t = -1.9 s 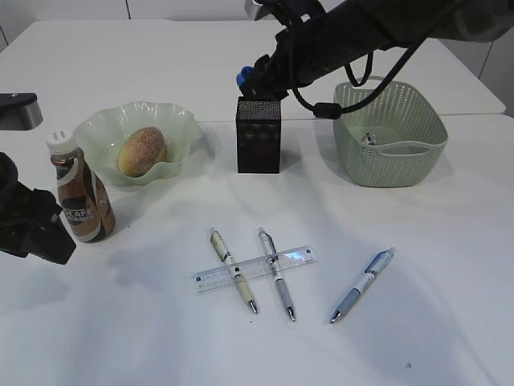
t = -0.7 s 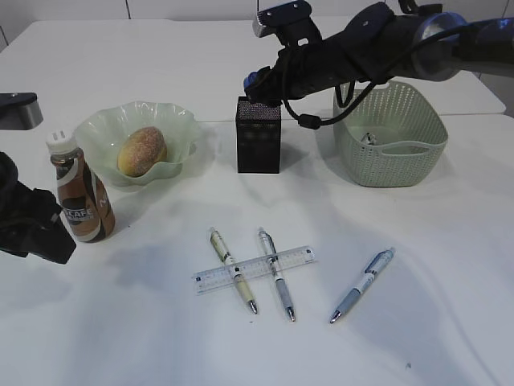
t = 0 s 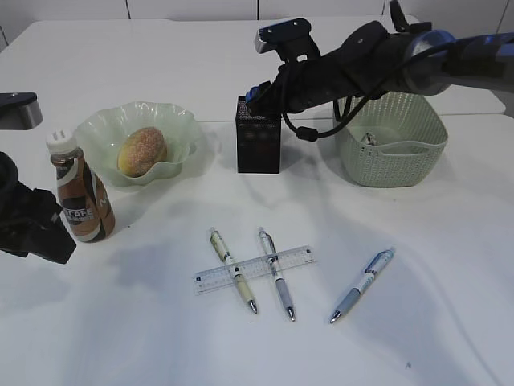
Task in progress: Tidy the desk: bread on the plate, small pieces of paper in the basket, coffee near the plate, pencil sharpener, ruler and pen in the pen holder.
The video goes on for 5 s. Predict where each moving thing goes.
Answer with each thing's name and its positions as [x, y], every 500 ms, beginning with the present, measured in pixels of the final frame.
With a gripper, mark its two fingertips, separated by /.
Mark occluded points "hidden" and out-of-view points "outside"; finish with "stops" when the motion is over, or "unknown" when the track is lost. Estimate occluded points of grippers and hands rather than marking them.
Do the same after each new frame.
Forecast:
robot's right gripper: [251, 109]/[267, 102] [250, 110]/[266, 104] [246, 110]/[269, 101] [240, 91]/[262, 80] [269, 152]/[279, 134] [286, 173]/[292, 150] [275, 223]/[276, 194] [249, 246]/[248, 216] [256, 253]/[253, 223] [266, 268]/[261, 238] [263, 272]/[258, 243]

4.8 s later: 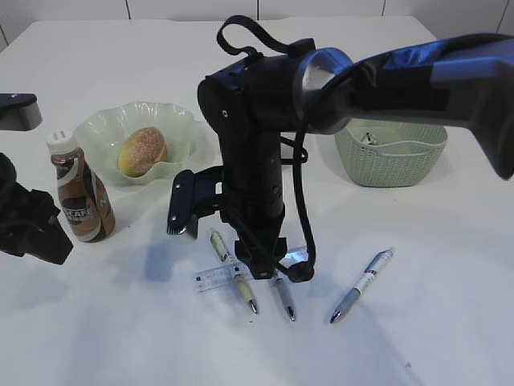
clear plastic ruler: [254, 269] [254, 269] [254, 269] [254, 269] [254, 269] [254, 269] [255, 268] [255, 260] [244, 200] [240, 126] [258, 66]
robot's right gripper: [266, 272]/[262, 242] [264, 273]/[256, 244] [262, 269]/[250, 241] [259, 280]/[247, 252] [261, 279]/[250, 251] [261, 287]/[251, 260] [260, 283]/[253, 265] [261, 270]/[254, 253] [225, 220]/[224, 202] [241, 136]/[247, 122] [241, 35]/[256, 25]

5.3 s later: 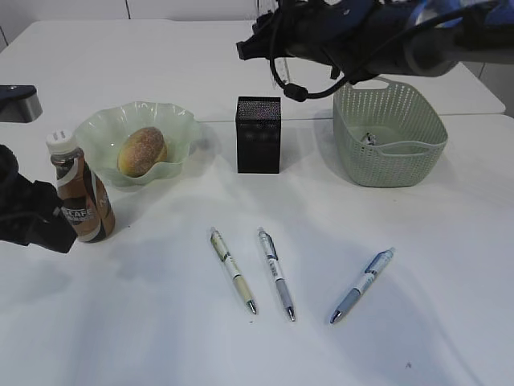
clear plastic ruler: [273, 38] [269, 50] [257, 58] [252, 64] [254, 91] [258, 130] [258, 130] [258, 130] [258, 130] hidden hidden
robot's left gripper: [40, 237]/[72, 240] [46, 244]/[77, 247] [46, 241]/[78, 245] [46, 241]/[78, 245] [46, 241]/[78, 244] [46, 241]/[78, 244] [46, 242]/[77, 246] [44, 246]/[76, 249] stops
robot's right gripper: [259, 36]/[275, 29] [258, 51]/[274, 47] [241, 63]/[257, 59] [238, 63]/[255, 58] [234, 64]/[259, 57] [233, 65]/[260, 58] [194, 56]/[220, 44] [225, 159]/[241, 141] [283, 180]/[309, 167] [231, 206]/[260, 189] [215, 235]/[239, 222]

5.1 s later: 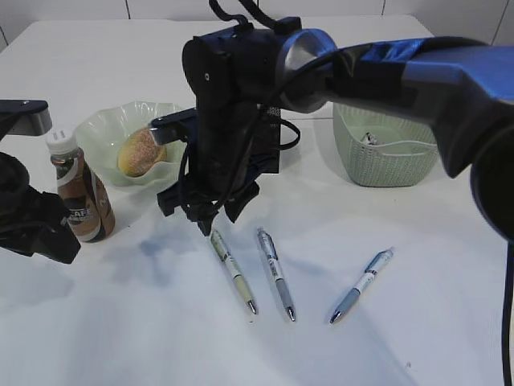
pale yellow pen: [233, 270] [233, 270] [233, 270] [233, 270] [233, 270] [233, 270] [234, 271] [232, 259] [231, 232] [253, 152] [278, 104]
robot's right gripper: [209, 229]/[233, 217] [207, 241]/[229, 229] [209, 246]/[231, 234] [210, 250]/[232, 238] [210, 250]/[232, 238] [211, 253]/[233, 241] [213, 254]/[231, 244] [219, 250]/[225, 247] [211, 217]/[218, 214] [240, 127]/[247, 125] [275, 91]/[281, 90]

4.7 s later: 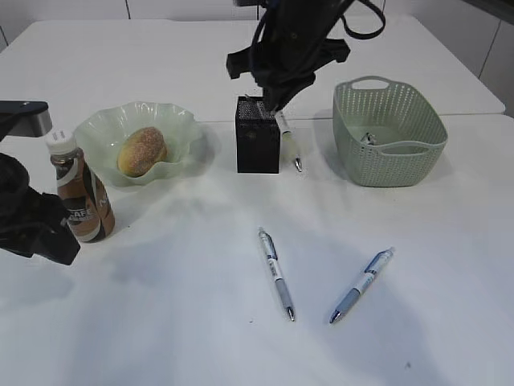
pale yellow pen: [283, 126] [274, 86] [255, 66] [263, 76] [262, 89] [261, 93] [261, 96] [260, 102] [259, 111] [260, 117] [260, 119]
robot's left gripper: [43, 248]/[75, 251] [44, 247]/[76, 250] [44, 246]/[76, 250] [47, 239]/[78, 242] [48, 236]/[79, 240] [48, 236]/[79, 239] [48, 235]/[80, 238] [49, 232]/[81, 235] stops
robot's right gripper: [267, 107]/[274, 105] [266, 61]/[271, 60] [247, 34]/[252, 33] [255, 43]/[259, 42] [258, 62]/[262, 61] [256, 62]/[261, 61] [256, 66]/[261, 65] [254, 74]/[259, 73] [254, 84]/[258, 83] [247, 87]/[265, 83] [249, 56]/[269, 52]

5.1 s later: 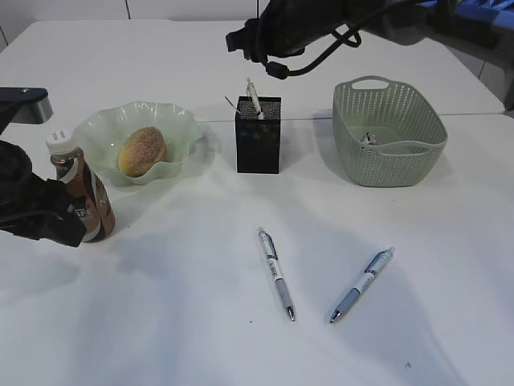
robot's right gripper: [251, 52]/[272, 48] [277, 69]/[300, 65] [289, 94]/[312, 90] [315, 82]/[340, 78] [338, 161]/[363, 153] [338, 211]/[362, 202] [318, 210]/[343, 203] [262, 227]/[286, 220] [251, 237]/[274, 230] [270, 234]/[292, 229] [270, 245]/[292, 240]

